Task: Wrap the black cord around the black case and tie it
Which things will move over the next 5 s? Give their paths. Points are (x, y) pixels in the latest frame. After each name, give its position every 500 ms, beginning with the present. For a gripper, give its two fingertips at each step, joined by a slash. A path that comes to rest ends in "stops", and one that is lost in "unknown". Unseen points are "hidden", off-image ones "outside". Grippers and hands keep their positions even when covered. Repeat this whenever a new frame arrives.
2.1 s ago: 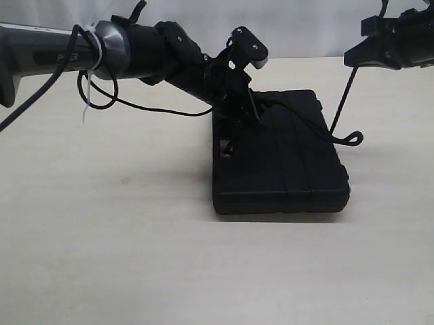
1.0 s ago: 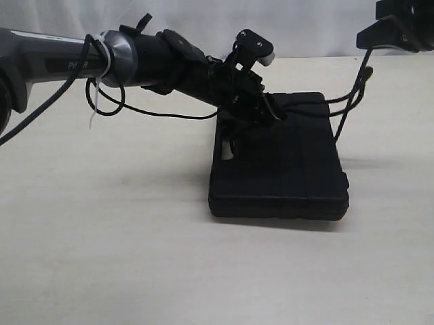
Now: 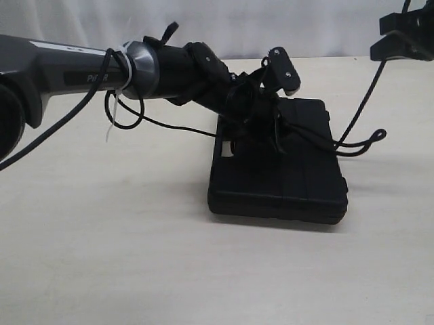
black cord: (325, 137) (319, 95) (313, 99) (308, 103) (308, 108) (309, 113) (309, 117) (309, 122) (309, 125) (309, 123) (308, 117)
robot's left gripper: (287, 126)/(290, 133) (264, 77)/(270, 80) (265, 78)/(271, 81) (277, 87)/(283, 91) (291, 83)/(297, 87) (275, 110)/(278, 116) (277, 116)/(280, 123) stops
robot's right gripper: (371, 56)/(373, 56) (377, 86)/(379, 86) (330, 153)/(332, 152) (329, 142)/(331, 141) (329, 141)/(331, 140) (313, 135)/(324, 132) (322, 127)/(348, 123) (330, 102)/(358, 97) (309, 89)/(336, 82) (312, 105)/(318, 104) (325, 66)/(327, 65)

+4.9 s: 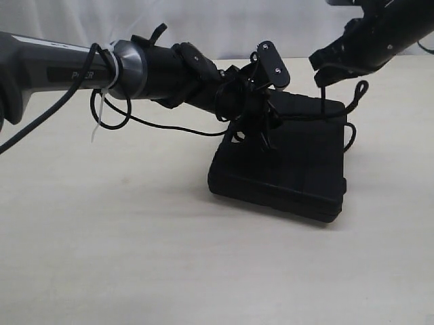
black case: (281, 156) (279, 157) (277, 157) (269, 154) (267, 153) (267, 153) (267, 156) (267, 156) (267, 156) (266, 154) (266, 153)
black cord: (307, 116) (313, 121) (318, 123) (318, 119) (320, 117) (319, 120) (323, 126) (323, 127) (320, 125) (319, 120) (319, 120)
robot's left gripper: (277, 118)/(281, 125) (274, 118)/(276, 125) (269, 112)/(277, 138) (277, 103)/(284, 131) (265, 126)/(265, 126) (229, 120)/(229, 120) (261, 102)/(261, 102) (286, 105)/(281, 132) (251, 126)/(251, 126) (240, 127)/(240, 127) (228, 132)/(228, 132)
robot's right gripper: (318, 82)/(320, 82) (350, 35)/(353, 34) (367, 18)/(370, 17) outside outside (416, 6)/(420, 4) (394, 46)/(397, 45) (389, 47)/(393, 46) (389, 48)/(393, 47) (393, 15)/(397, 14) outside

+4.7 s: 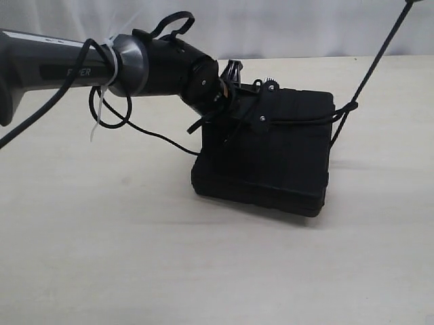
black case: (266, 152) (266, 153) (265, 155) (265, 156) (265, 156) (265, 156) (305, 144) (312, 166) (311, 174) stops
black cord: (319, 118) (319, 121) (319, 123) (320, 124) (322, 127) (324, 130) (344, 114) (358, 137) (348, 141) (339, 138) (342, 137)
robot's left gripper: (238, 129)/(238, 129) (225, 115)/(225, 115) (286, 69)/(286, 69) (349, 123)/(349, 123) (327, 153)/(327, 153) (294, 102)/(294, 102) (232, 96)/(232, 96) (237, 99)/(237, 99) (240, 88)/(240, 88) (231, 96)/(231, 96) (223, 97)/(223, 97)
robot's right gripper: outside outside outside outside outside outside outside outside (406, 7)/outside (350, 100)/(382, 94) (373, 132)/(385, 128)

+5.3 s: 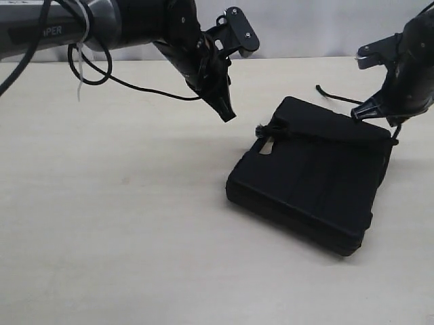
black case: (312, 175) (325, 173) (325, 173) (325, 173) (325, 173) (291, 158) (245, 146) (245, 146) (245, 146) (245, 146) (248, 147)
black cord: (346, 135) (357, 152) (359, 153) (358, 152) (357, 152) (323, 135) (277, 114) (274, 114) (274, 114) (275, 115) (281, 118)
robot's left gripper: (224, 98)/(224, 98) (235, 91)/(235, 91) (238, 92)/(238, 92) (213, 78)/(213, 78) (183, 62)/(183, 62) (180, 53)/(180, 53) (167, 50)/(167, 50) (142, 27)/(142, 27) (142, 44)/(142, 44) (140, 40)/(140, 40) (140, 37)/(140, 37)
robot's right gripper: (393, 122)/(396, 121) outside outside outside (428, 193)/(431, 195) (359, 167)/(361, 168) (317, 120)/(319, 121) (379, 64)/(381, 65) (323, 80)/(346, 92) (308, 95)/(315, 100) (350, 109)/(352, 110)

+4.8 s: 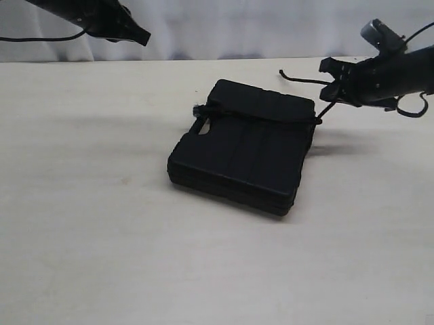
black case: (245, 146) (253, 148) (262, 150) (269, 152) (269, 152) (269, 152) (272, 152) (279, 152) stops
black cord: (277, 116) (287, 121) (298, 126) (307, 130) (307, 130) (307, 130) (311, 131) (317, 136) (321, 136) stops
robot's left gripper: (139, 38)/(139, 38) (141, 38)/(141, 38) (144, 43)/(144, 43) (143, 42)/(143, 42) (143, 42)/(143, 42) (143, 41)/(143, 41) (145, 40)/(145, 40) (146, 46)/(146, 46) (147, 51)/(147, 51) stops
robot's right gripper: (321, 97)/(323, 98) (376, 127)/(382, 131) (360, 125)/(395, 138) (390, 120)/(407, 85) (357, 135)/(351, 100) (377, 125)/(373, 88) (371, 129)/(367, 104) (376, 155)/(376, 153) (370, 135)/(384, 113) (379, 167)/(392, 136) (402, 160)/(417, 124)

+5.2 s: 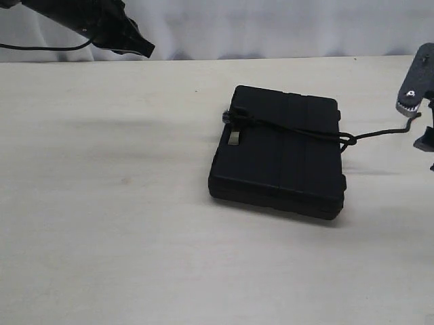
black case: (280, 152) (280, 152) (280, 152) (256, 158) stops
black cord: (322, 134) (322, 134) (322, 134) (277, 131) (275, 129) stops
robot's left gripper: (147, 51)/(147, 51) (147, 52)/(147, 52) (145, 44)/(145, 44) (145, 41)/(145, 41) (143, 24)/(143, 24) outside outside outside outside outside outside
robot's right gripper: (421, 148)/outside (421, 77)/(424, 76) (351, 116)/(353, 116) (297, 125)/(299, 125) (349, 20)/(352, 20) outside outside outside outside outside outside

